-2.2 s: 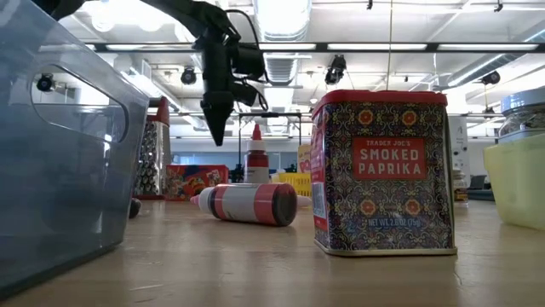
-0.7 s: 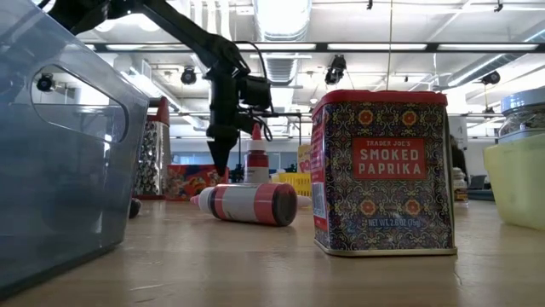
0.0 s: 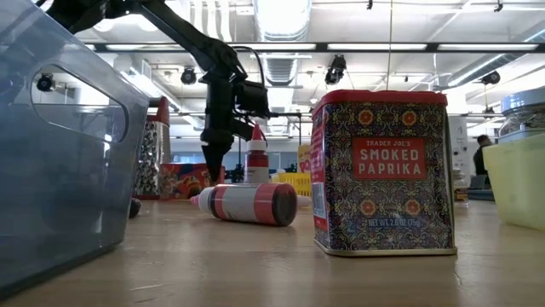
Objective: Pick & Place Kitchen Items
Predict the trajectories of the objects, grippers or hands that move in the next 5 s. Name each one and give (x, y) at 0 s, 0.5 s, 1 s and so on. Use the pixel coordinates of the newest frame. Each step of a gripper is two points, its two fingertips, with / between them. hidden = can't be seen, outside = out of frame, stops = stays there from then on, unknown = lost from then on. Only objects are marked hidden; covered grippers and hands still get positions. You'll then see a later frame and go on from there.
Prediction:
red printed carton: (192, 182) (219, 151) (267, 118) (293, 108) (280, 126) (290, 143) (287, 158) (288, 163) (289, 166) stops
robot's left gripper: (214, 179)/(214, 180) (224, 149)/(227, 149) (290, 91)/(299, 85) (288, 88)/(300, 85) (270, 109)/(283, 105) (281, 125)/(295, 123) (279, 134)/(293, 133) (280, 138)/(294, 136) (281, 139)/(295, 137) (280, 139)/(298, 137) (283, 113)/(300, 112)

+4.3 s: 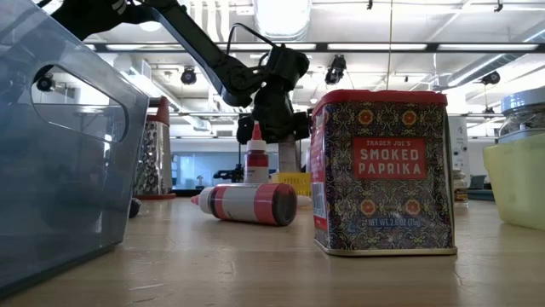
robot's left gripper: (280, 139)/(296, 137) (280, 130)/(298, 128) (287, 85)/(304, 86) (273, 63)/(285, 60) (206, 54)/(214, 48) (185, 74)/(191, 69) (175, 109)/(181, 108) (164, 133)/(168, 135) (151, 154)/(154, 158) (143, 165)/(144, 171) (141, 167)/(142, 174)
robot's right gripper: outside outside outside outside outside outside outside outside (441, 8)/(430, 26) (427, 52)/(422, 62) (430, 92)/(434, 98)

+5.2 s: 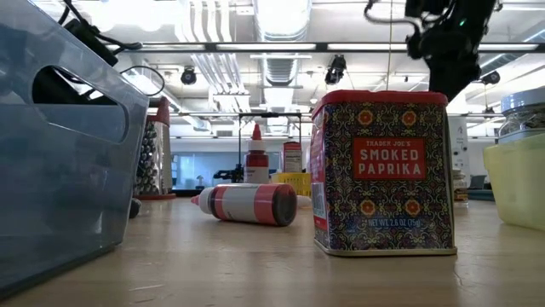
robot's right gripper: (430, 107)/(438, 112) (433, 137)/(442, 139) (434, 153)/(442, 153) (439, 156)/(451, 158) (440, 168)/(454, 169) (408, 139)/(416, 146) (386, 34)/(375, 55) outside (362, 8)/(338, 44) (371, 56)/(340, 82) (377, 57)/(344, 88)

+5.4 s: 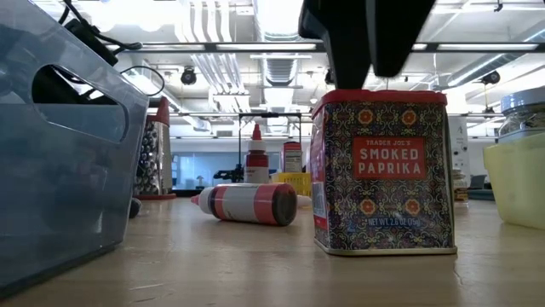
smoked paprika tin: (383, 173) (383, 173) (382, 173) (381, 173) (381, 162) (395, 101) (465, 24) (474, 4) (499, 9) (523, 25) (537, 48)
robot's right gripper: (392, 82)/(356, 106) (399, 110)/(357, 128) (394, 132)/(361, 141) (391, 132)/(357, 141) (389, 132)/(359, 141) (381, 44)/(372, 76) outside outside outside outside outside

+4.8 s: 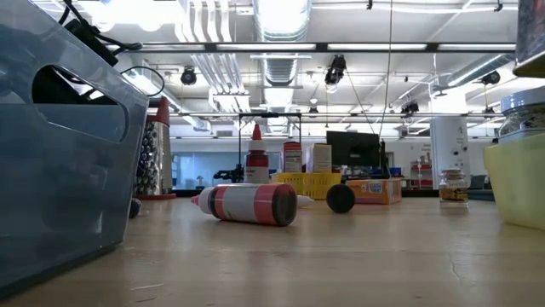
smoked paprika tin: (536, 36) (538, 67) (539, 86) (539, 111) (541, 143) (538, 152) (535, 155) (533, 157) stops
robot's right gripper: outside outside outside outside outside outside (517, 110)/outside (519, 108)/outside (513, 107)/outside (522, 108)/outside (431, 51)/(506, 66)

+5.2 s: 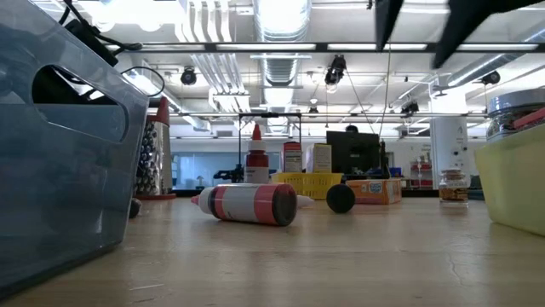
robot's right gripper: (381, 54)/(429, 71) (354, 86)/(379, 91) (391, 87)/(402, 84) (417, 49)/(423, 53) (435, 43)/(438, 46) (446, 50)/(446, 52) (468, 47)/(467, 48) (476, 41)/(473, 45) stops

